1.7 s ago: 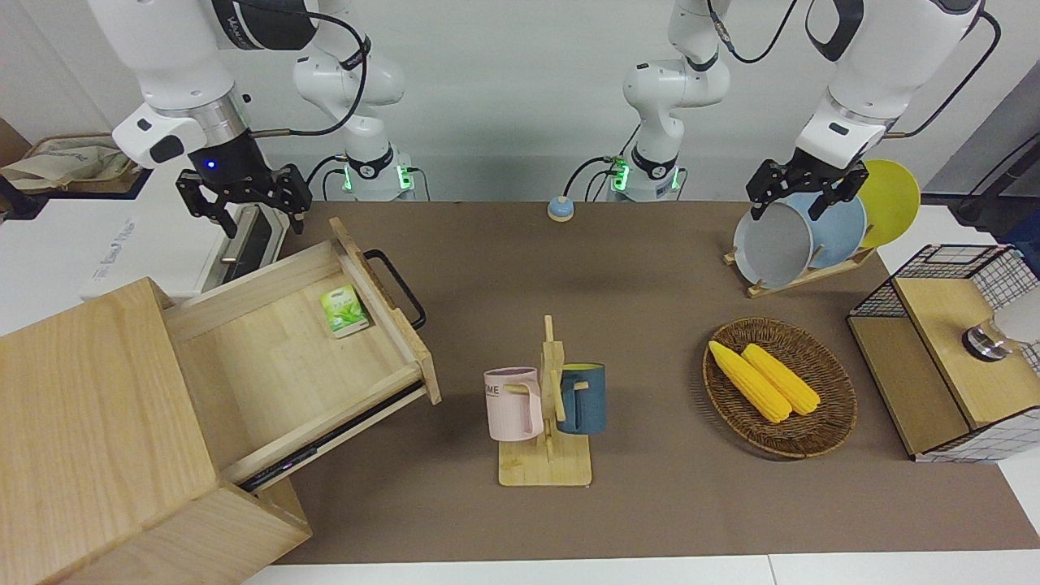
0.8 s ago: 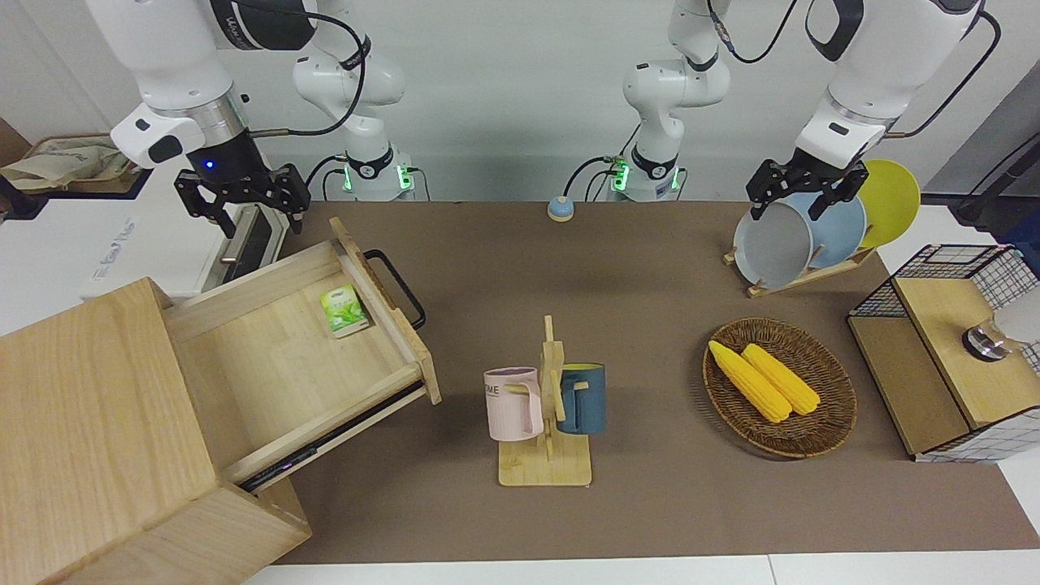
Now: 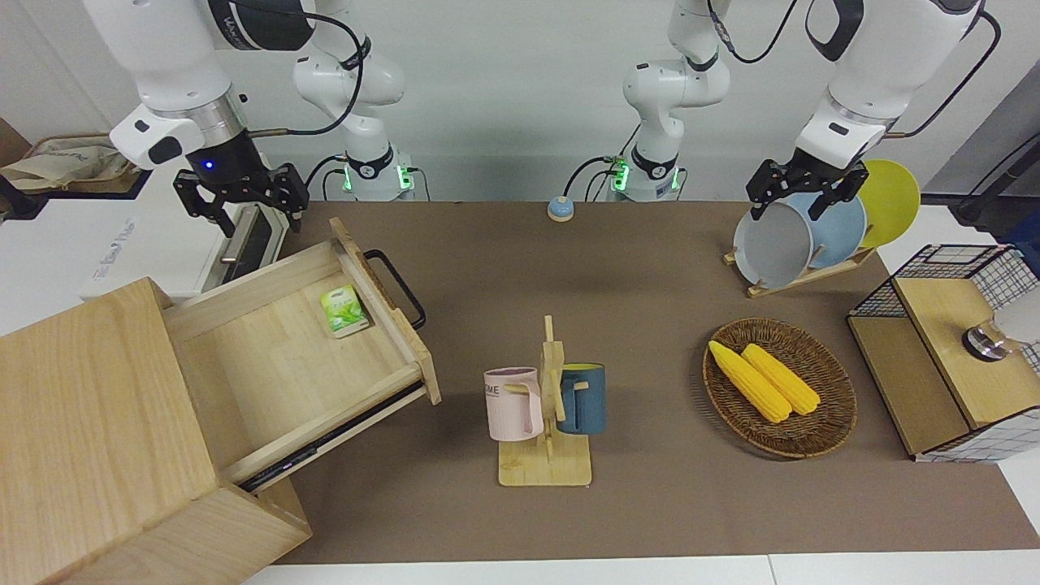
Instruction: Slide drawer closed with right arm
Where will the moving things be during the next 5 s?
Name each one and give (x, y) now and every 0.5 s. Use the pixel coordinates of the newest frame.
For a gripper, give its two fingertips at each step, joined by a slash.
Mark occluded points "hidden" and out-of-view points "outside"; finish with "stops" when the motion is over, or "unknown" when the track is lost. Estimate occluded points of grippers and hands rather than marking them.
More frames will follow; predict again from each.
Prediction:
robot's right gripper: (234, 232)/(295, 228) (241, 229)/(301, 225) (260, 229)/(291, 227) (278, 226)/(278, 226) (306, 201)/(306, 201) (371, 183)/(372, 183) (431, 181)/(431, 181) (449, 218)/(450, 218) (452, 248)/(453, 248) (439, 269)/(439, 269) (435, 289)/(435, 289)

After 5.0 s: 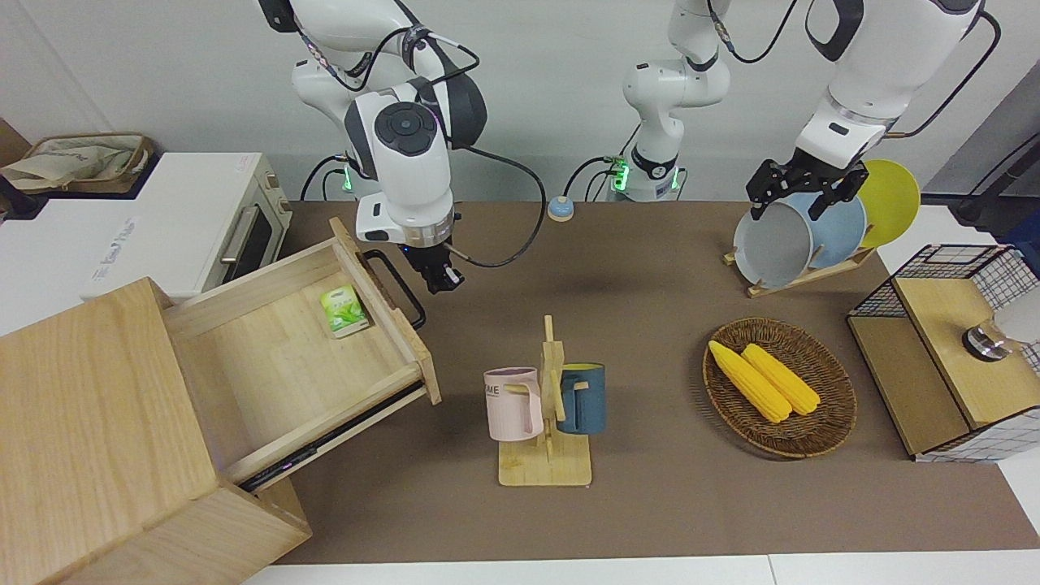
wooden drawer with black handle: (292, 354) (285, 359) (277, 363) (248, 378) (216, 394) (183, 411) (149, 428) (136, 435) (127, 439) stops
small green box: (344, 310) (336, 315) (328, 320) (298, 334) (265, 349) (231, 365) (198, 381) hidden hidden hidden hidden
robot's right gripper: (435, 289)/(435, 289) (422, 299)/(423, 299) (411, 311)/(411, 311) (384, 329)/(384, 329) (354, 341)/(355, 341) (311, 351)/(312, 351) (284, 357)/(284, 357) (261, 362)/(262, 363) (257, 364)/(258, 364) (261, 365)/(261, 365) (313, 349)/(313, 350)

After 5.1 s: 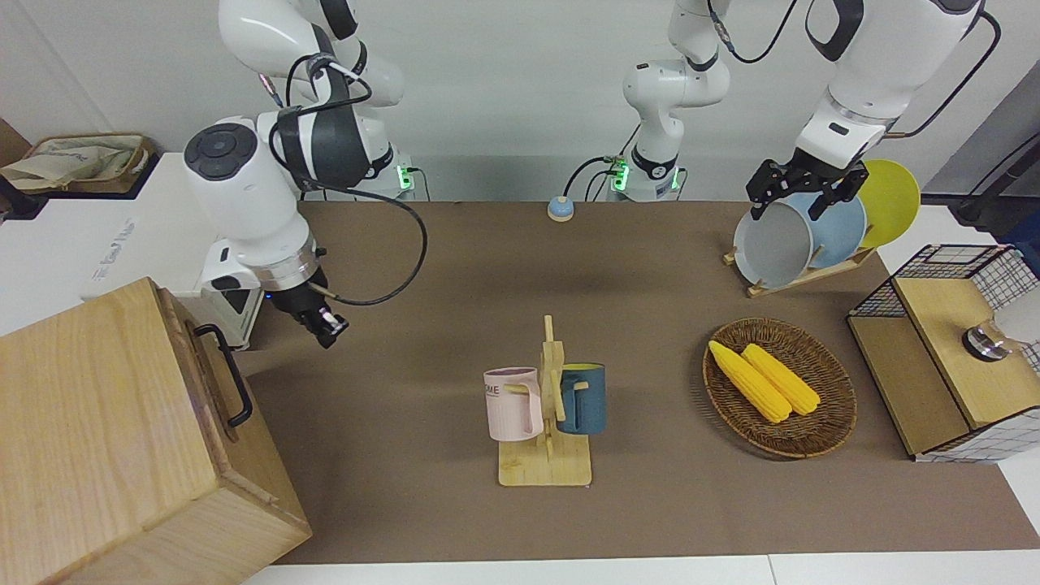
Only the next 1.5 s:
robot's right gripper: (331, 340)/(332, 340) (379, 285)/(380, 285) (372, 228)/(372, 228) (344, 206)/(346, 206)

